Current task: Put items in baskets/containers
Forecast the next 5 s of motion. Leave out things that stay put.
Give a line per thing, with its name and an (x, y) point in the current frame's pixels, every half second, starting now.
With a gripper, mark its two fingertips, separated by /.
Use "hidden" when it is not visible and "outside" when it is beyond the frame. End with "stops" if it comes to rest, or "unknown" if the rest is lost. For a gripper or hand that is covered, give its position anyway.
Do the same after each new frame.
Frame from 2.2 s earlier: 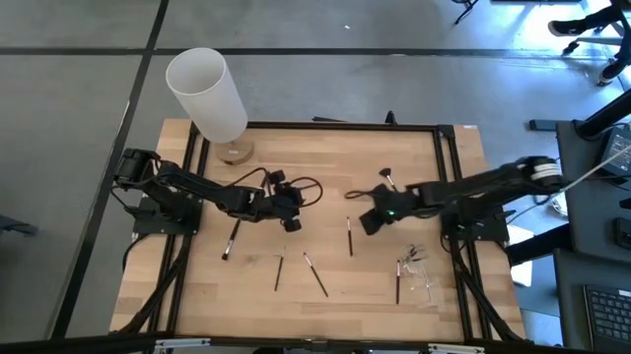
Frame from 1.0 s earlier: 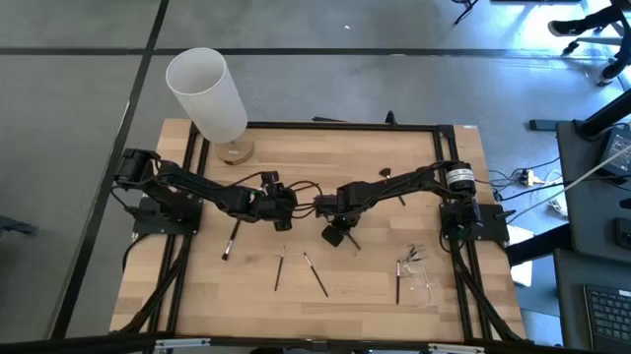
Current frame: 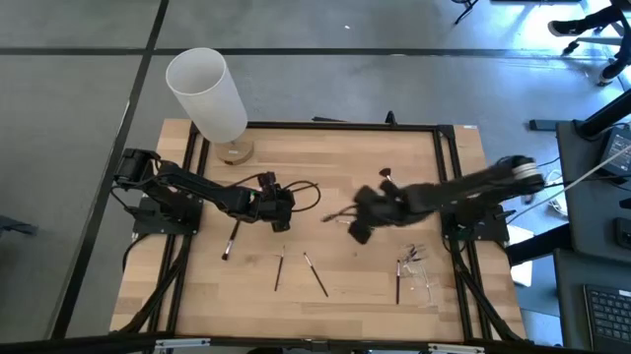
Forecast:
thin black makeup brush: (355, 224) (358, 211) (360, 204) (360, 204) (360, 204) (360, 204) (360, 205) (360, 205) (356, 206) (356, 219) (356, 233)
robot's left gripper: (287, 192)/(290, 201) (293, 189)/(295, 197) (287, 182)/(290, 192) (276, 185)/(279, 193) (275, 184)/(279, 192) (275, 184)/(279, 192) (275, 184)/(279, 192) (275, 184)/(279, 192) (275, 184)/(278, 192) (271, 185)/(275, 193) (278, 182)/(281, 190)
robot's right gripper: (360, 209)/(360, 209) (361, 199)/(362, 197) (358, 193)/(359, 191) (352, 199)/(353, 194) (354, 200)/(356, 194) (351, 200)/(353, 194) (352, 207)/(353, 201) (357, 207)/(357, 206) (350, 206)/(350, 206) (352, 207)/(352, 206) (347, 235)/(347, 231)

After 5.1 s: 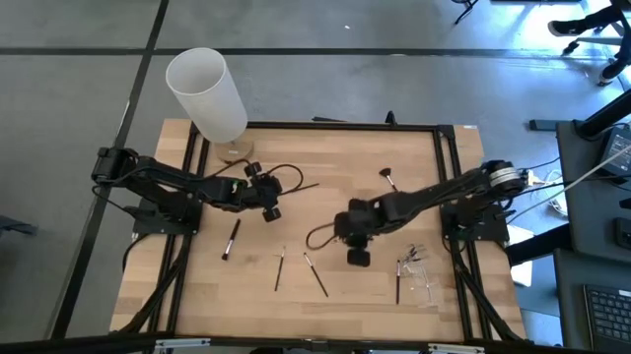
thin black makeup brush: (356, 236) (354, 235) (352, 233) (352, 233) (352, 233) (353, 234) (352, 233) (361, 230) (390, 233) (409, 245) (414, 250)
robot's right gripper: (346, 242)/(346, 236) (347, 236)/(347, 229) (347, 234)/(347, 228) (345, 234)/(345, 228) (350, 238)/(350, 232) (349, 238)/(349, 237) (349, 237)/(349, 236) (347, 228)/(347, 226) (387, 226)/(388, 225) (407, 242)/(407, 240) (407, 248)/(407, 242)

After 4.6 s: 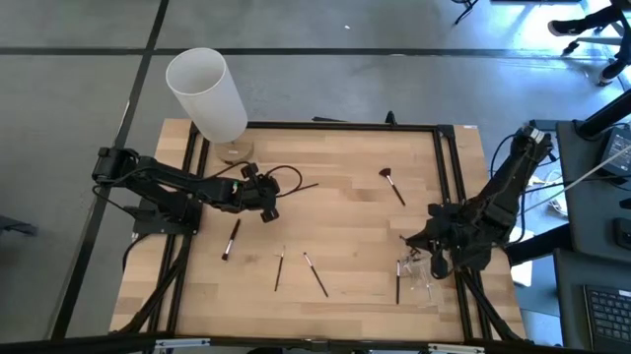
robot's left gripper: (273, 183)/(277, 191) (274, 183)/(277, 191) (295, 190)/(298, 198) (318, 206)/(320, 215) (344, 227)/(345, 236) (334, 226)/(340, 233) (352, 226)/(357, 233) (378, 249)/(383, 257) (398, 260)/(403, 268) (398, 263)/(401, 273) (409, 278)/(408, 288)
robot's right gripper: (406, 243)/(406, 241) (407, 249)/(407, 242) (403, 208)/(405, 202) (374, 196)/(376, 192) (357, 194)/(359, 190) (365, 221)/(367, 216) (372, 217)/(374, 212) (403, 215)/(406, 211) (412, 212)/(415, 208) stops

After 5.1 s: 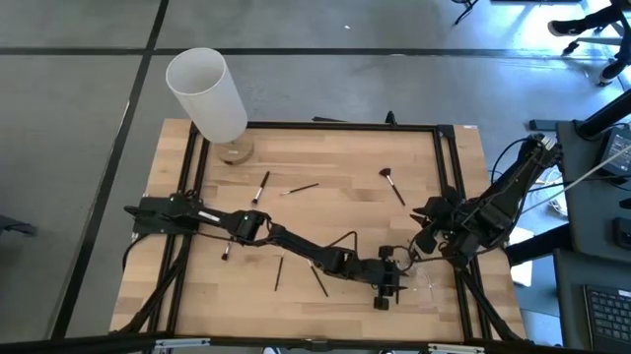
dark red makeup brush: (398, 282) (396, 282) (390, 281) (384, 282) (377, 282) (377, 282) (377, 282) (377, 282) (377, 282) (374, 282) (370, 278)
robot's left gripper: (408, 279)/(408, 289) (399, 276)/(398, 286) (389, 260)/(392, 271) (373, 272)/(379, 278) (366, 275)/(371, 280) (366, 277)/(366, 281) (380, 272)/(376, 278) (397, 269)/(392, 277) (391, 274)/(384, 281) (382, 278)/(377, 284) (368, 274)/(367, 275)

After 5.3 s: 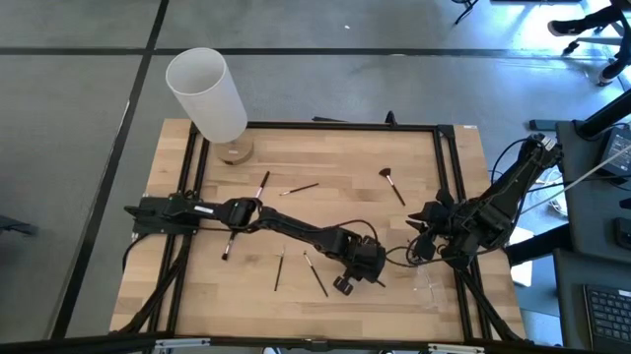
dark red makeup brush: (368, 274) hidden (396, 233) (403, 235) (407, 242) (407, 243) hidden hidden (412, 253) stops
robot's left gripper: (363, 271)/(362, 272) (376, 238)/(375, 238) (398, 230)/(397, 230) (404, 231)/(403, 230) (409, 239)/(408, 239) (409, 238)/(407, 238) (409, 239)/(404, 237) (414, 225)/(410, 226) (381, 206)/(382, 210) (323, 208)/(324, 212) (315, 196)/(316, 199)

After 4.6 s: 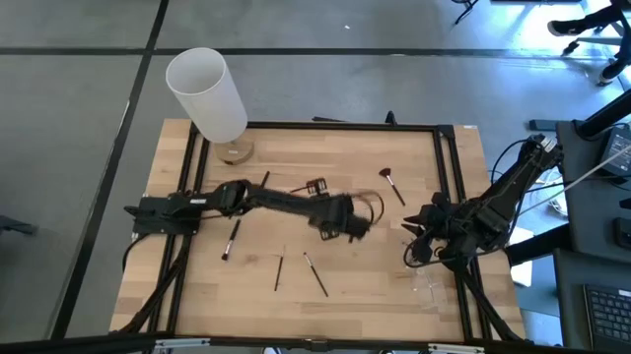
fine-tipped black makeup brush: (300, 189) (300, 189) (300, 189) (300, 189) (300, 189) (300, 189) (300, 189) (312, 186) (347, 191) (382, 215) (409, 238)
robot's left gripper: (319, 201)/(320, 205) (313, 190)/(313, 193) (306, 187)/(307, 189) (303, 186)/(304, 189) (291, 189)/(292, 192) (289, 188)/(291, 192) (288, 193)/(288, 194) (301, 190)/(301, 191) (332, 187)/(332, 188) (364, 206)/(364, 206) (395, 222)/(394, 222)
robot's right gripper: (402, 225)/(404, 220) (404, 225)/(406, 220) (405, 223)/(407, 218) (412, 222)/(414, 217) (411, 220)/(413, 215) (410, 220)/(412, 215) (410, 220)/(412, 215) (410, 220)/(412, 215) (407, 217)/(410, 211) (411, 259)/(410, 252) (423, 258)/(422, 251)

